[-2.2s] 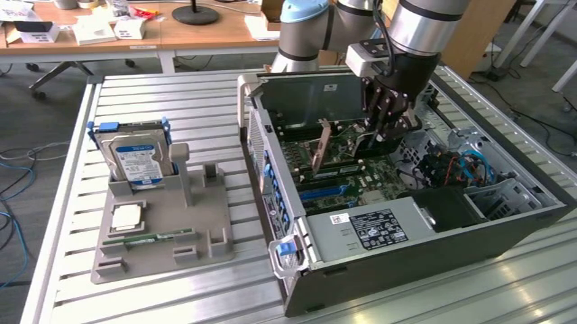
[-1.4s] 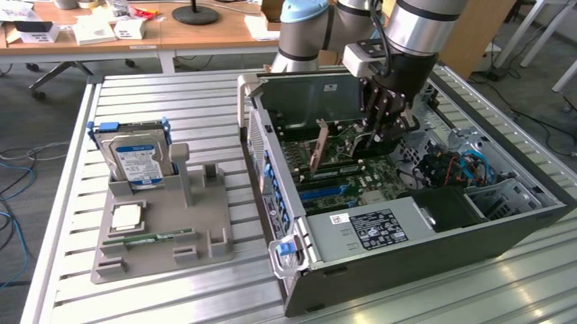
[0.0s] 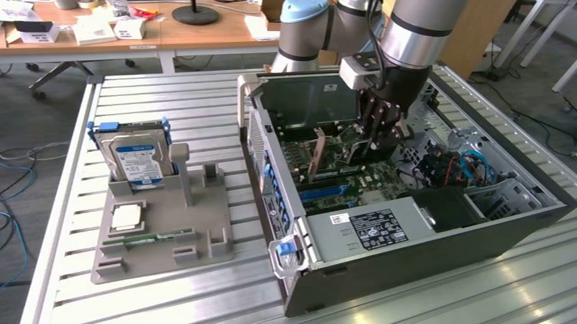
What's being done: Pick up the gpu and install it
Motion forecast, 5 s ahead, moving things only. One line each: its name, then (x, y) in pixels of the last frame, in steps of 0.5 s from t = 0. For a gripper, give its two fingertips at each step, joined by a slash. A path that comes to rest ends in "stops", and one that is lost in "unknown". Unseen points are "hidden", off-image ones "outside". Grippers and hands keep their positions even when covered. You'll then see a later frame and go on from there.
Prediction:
graphics card with metal bracket: (351, 154) (349, 156) (348, 158) (346, 159) (345, 160) (343, 162) (342, 162) (341, 163) (340, 164) stops
gripper: (364, 147)/(369, 153) (363, 150)/(367, 156) (363, 150)/(367, 156) (359, 151)/(364, 158) (358, 154)/(362, 161) (357, 155)/(362, 162) (355, 155)/(359, 162) (354, 156)/(358, 163) stops

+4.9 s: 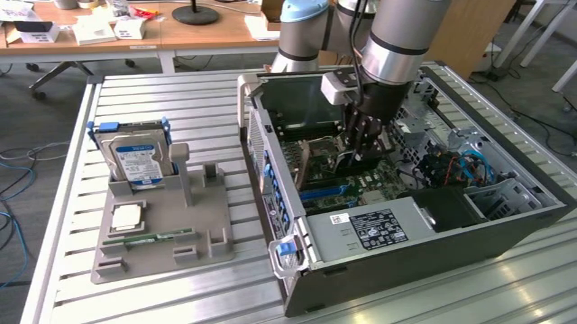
gripper: (350, 157)/(354, 163) (348, 159)/(353, 166) (347, 161)/(351, 168) (346, 162)/(351, 168) (344, 163)/(348, 169) (343, 165)/(347, 171) stops

